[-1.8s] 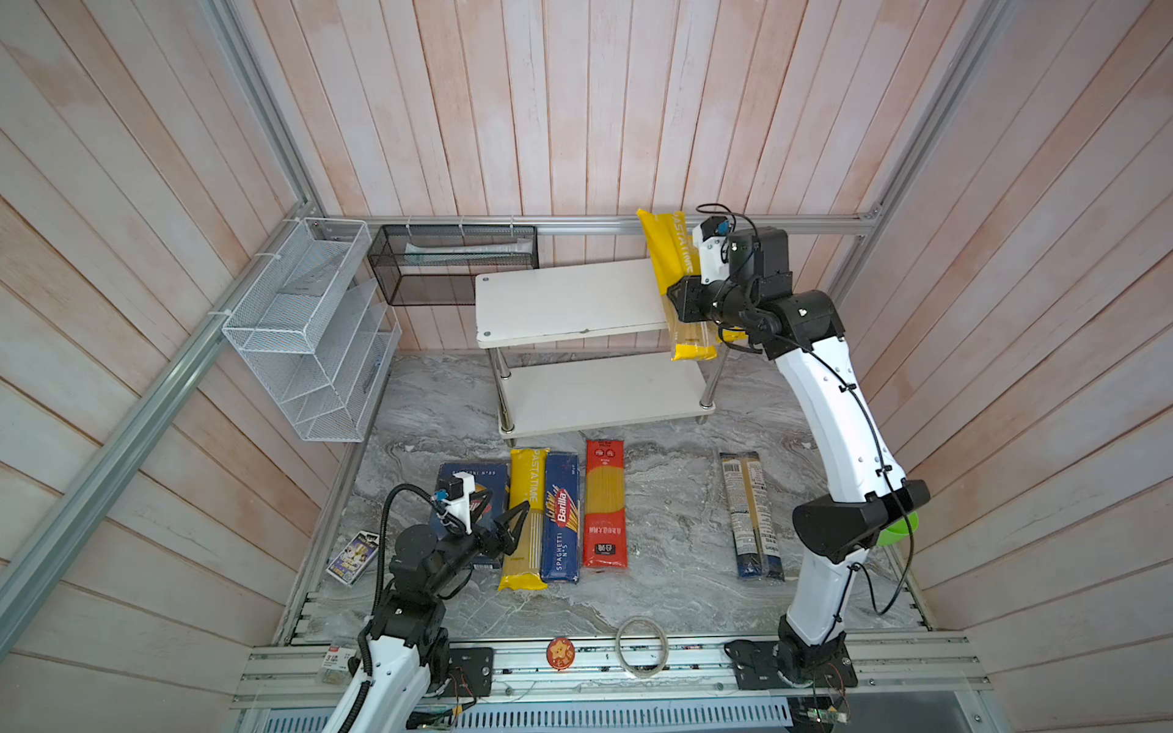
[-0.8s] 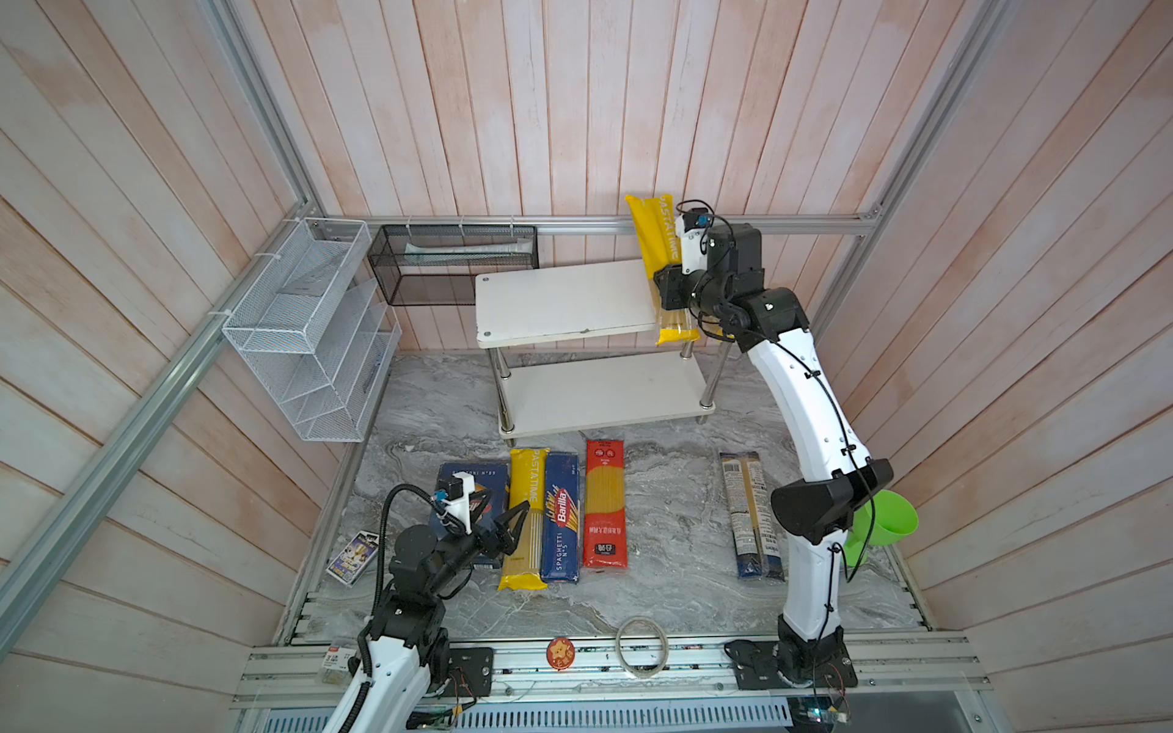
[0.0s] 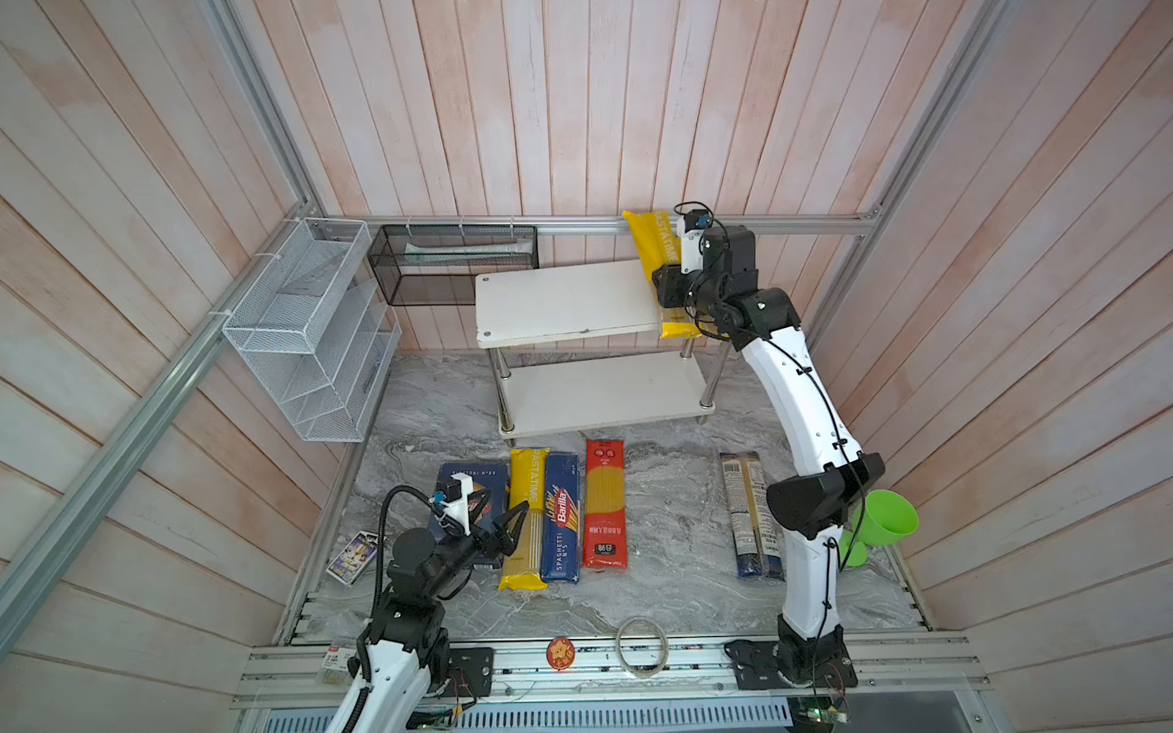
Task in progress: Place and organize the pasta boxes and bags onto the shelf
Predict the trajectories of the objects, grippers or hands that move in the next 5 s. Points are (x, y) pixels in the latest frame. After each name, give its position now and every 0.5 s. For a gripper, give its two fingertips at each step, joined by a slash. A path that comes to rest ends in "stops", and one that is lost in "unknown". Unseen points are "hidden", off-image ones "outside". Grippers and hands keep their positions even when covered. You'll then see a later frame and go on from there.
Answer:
robot's left gripper: (492, 490)/(527, 504) (491, 489)/(526, 504) (492, 489)/(527, 504) (493, 490)/(528, 505) (494, 491)/(528, 506) (494, 491)/(528, 506) (494, 491)/(528, 506) (494, 490)/(528, 506) (495, 492)/(529, 507) (503, 494)/(535, 512) (521, 504)/(554, 526)
robot's right gripper: (653, 274)/(672, 273) (652, 252)/(675, 252) (671, 254)/(696, 251) (682, 319)/(707, 315) (705, 344)/(729, 342) (707, 345)/(730, 345) (698, 336)/(720, 336) (705, 346)/(728, 346) (717, 407)/(739, 407) (726, 461)/(758, 467) (735, 478)/(776, 491)

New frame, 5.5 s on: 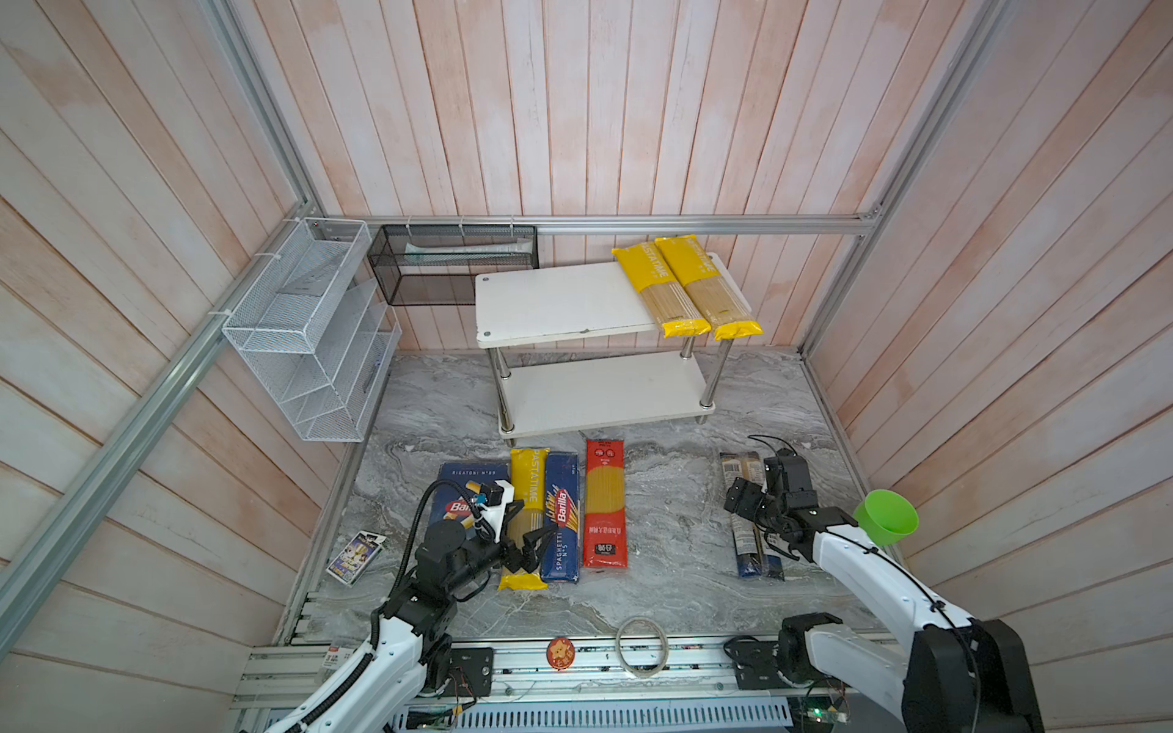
clear and blue spaghetti bag: (750, 515) (750, 515) (750, 515) (739, 511) (728, 508) (725, 508) (720, 508) (712, 509) stops
robot's right gripper: (731, 493)/(769, 510) (719, 498)/(756, 515) (734, 498)/(771, 521) (727, 504)/(762, 527) (710, 510)/(748, 530) (719, 506)/(761, 524) (701, 489)/(742, 503) (684, 499)/(726, 507) (687, 513)/(730, 520) stops

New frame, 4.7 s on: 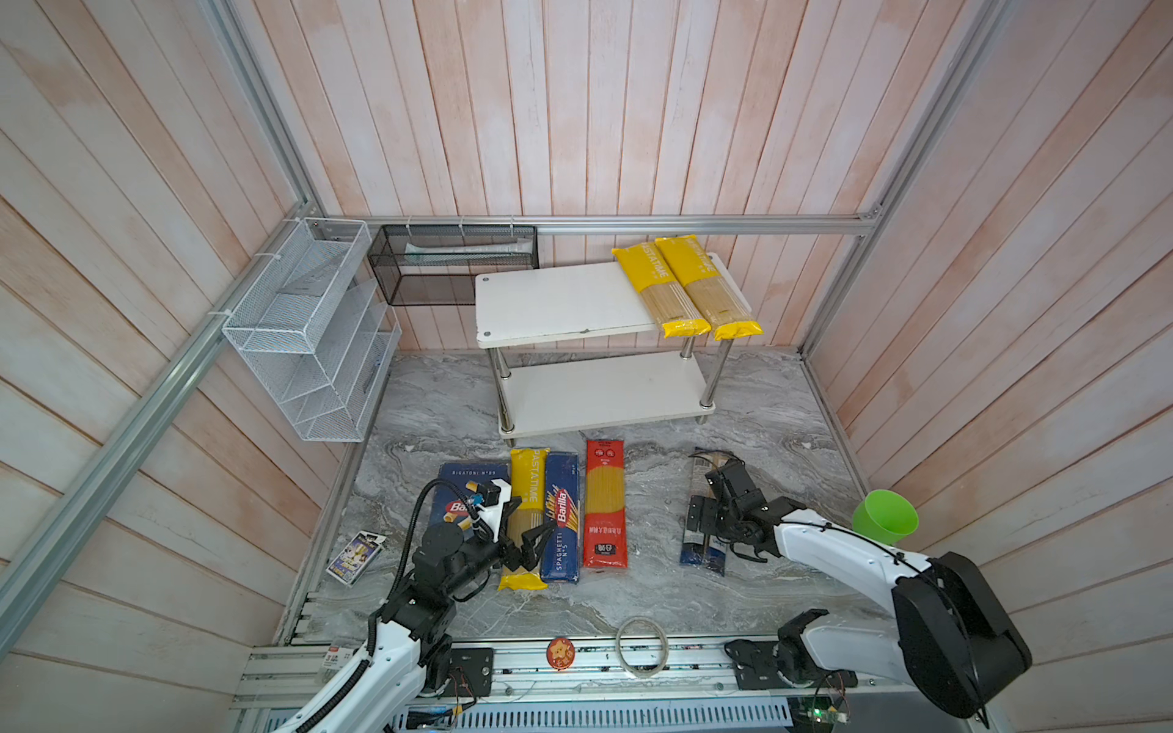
clear and blue spaghetti bag: (706, 511) (706, 511) (706, 511) (709, 511) (712, 511) (716, 511) (720, 514) (714, 505) (701, 491) (682, 479) (666, 457)
robot's right gripper: (693, 514)/(737, 524) (683, 508)/(726, 517) (687, 513)/(731, 521) (693, 514)/(727, 520) (697, 515)/(725, 520) (702, 515)/(723, 520) (710, 519)/(725, 522) (710, 504)/(722, 506) (699, 495)/(710, 495) (682, 484)/(692, 482) (668, 465)/(678, 462)

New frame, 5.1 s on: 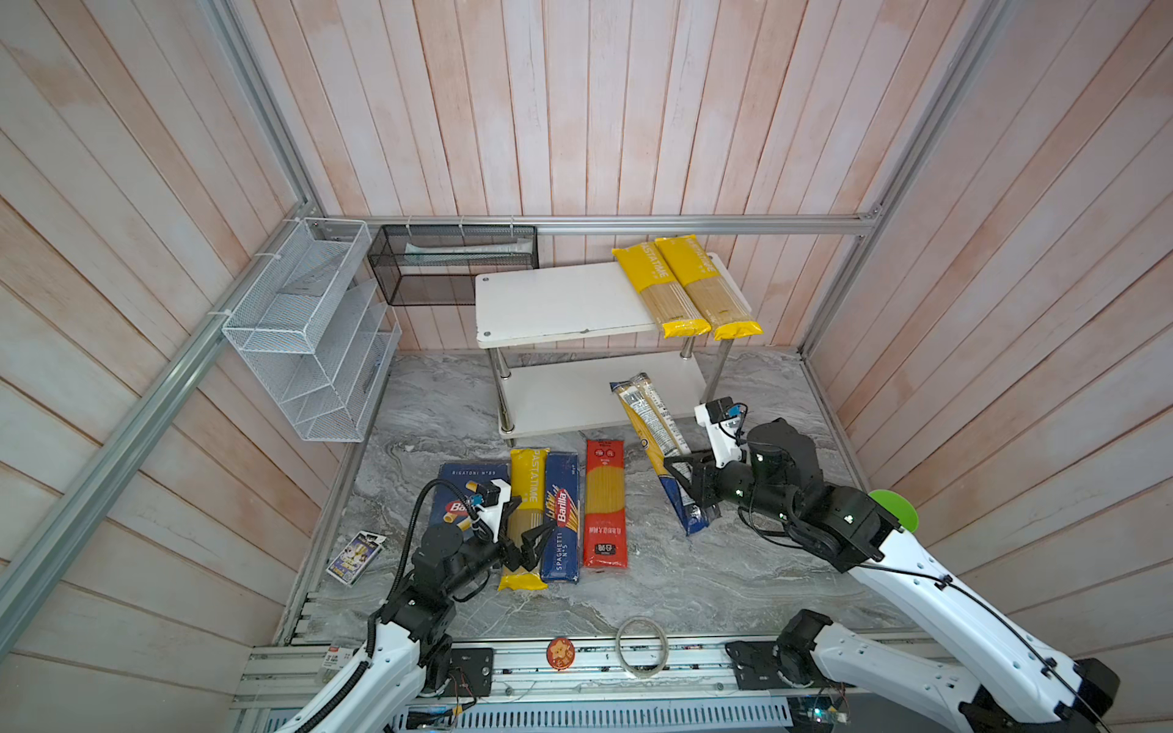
clear and blue spaghetti bag: (663, 453) (656, 420) (644, 380) (632, 341) (618, 314) (609, 291) (615, 279) (612, 278) (611, 294) stops
robot's right gripper: (666, 460)/(675, 457) (658, 427)/(668, 423) (642, 384)/(652, 381) (633, 349)/(643, 347) (613, 318)/(623, 316) (608, 304)/(618, 302) (614, 289)/(625, 288) (610, 284)/(624, 284) (605, 278)/(628, 277) (634, 317)/(656, 311) (622, 339)/(644, 332)

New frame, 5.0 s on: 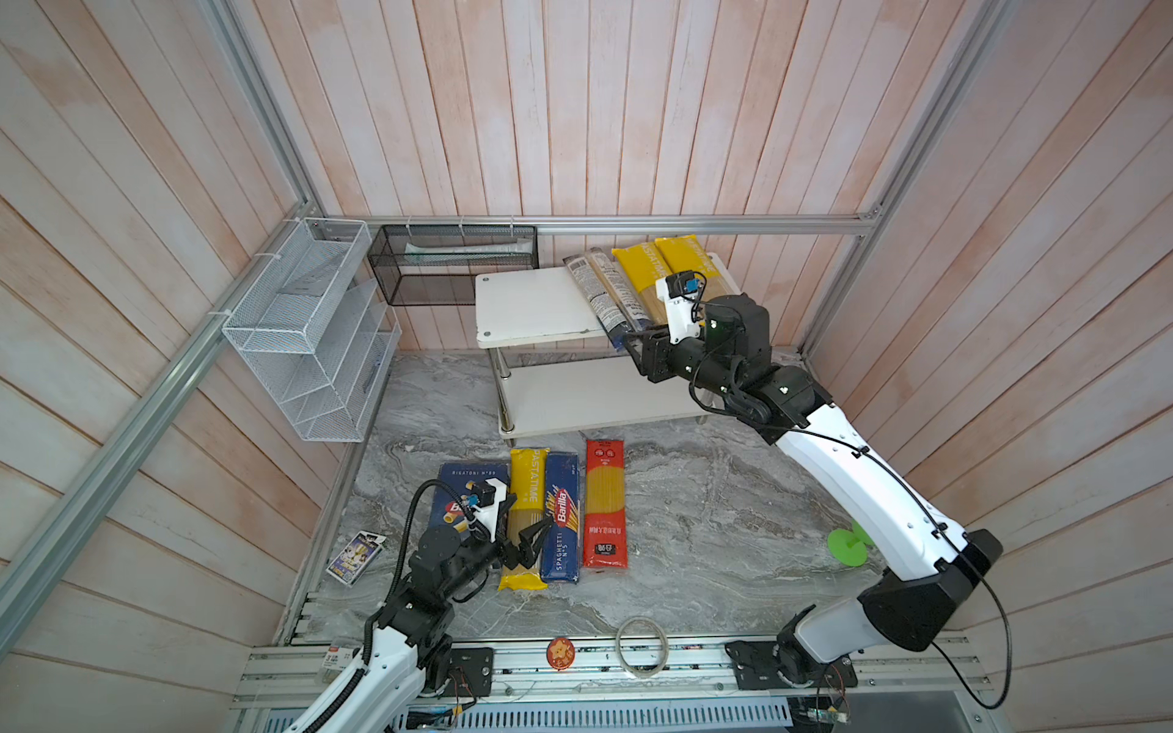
robot's left gripper: (516, 496)/(552, 519) (516, 496)/(552, 519) (516, 495)/(551, 518) (494, 469)/(536, 484) (479, 473)/(525, 484) stops
robot's right gripper: (622, 339)/(644, 332) (605, 341)/(626, 334) (599, 355)/(620, 346) (598, 454)/(618, 439) (611, 509)/(639, 497) (602, 526)/(639, 518) (587, 532)/(629, 521) (589, 532)/(630, 521) (618, 538)/(660, 529) (615, 529)/(654, 512) (607, 525)/(644, 507)

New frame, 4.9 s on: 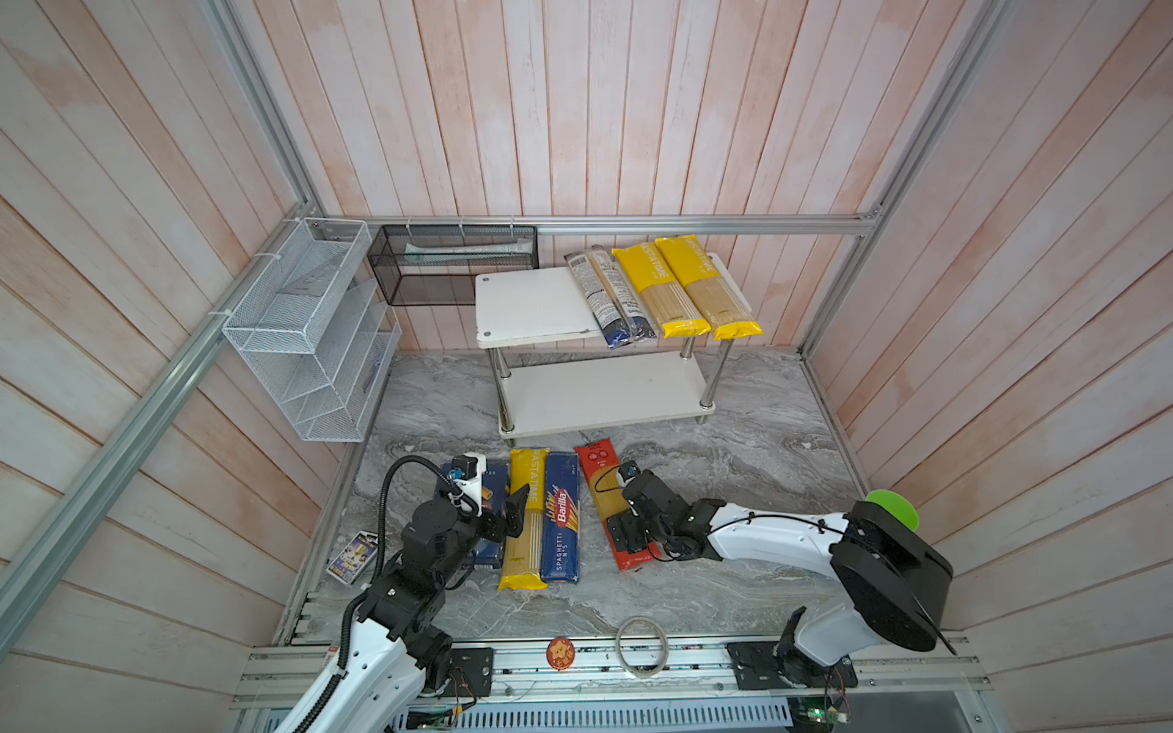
robot's left gripper: (482, 476)/(527, 487) (482, 476)/(527, 487) (482, 476)/(527, 487) (481, 476)/(527, 487) (481, 475)/(526, 486) (482, 475)/(527, 486) (501, 484)/(541, 501) stops
robot's right gripper: (609, 526)/(647, 508) (600, 524)/(637, 507) (599, 522)/(636, 504) (608, 520)/(636, 509) (614, 519)/(634, 512) (622, 515)/(636, 511) (605, 513)/(637, 501) (604, 526)/(641, 509) (602, 516)/(628, 505) stops

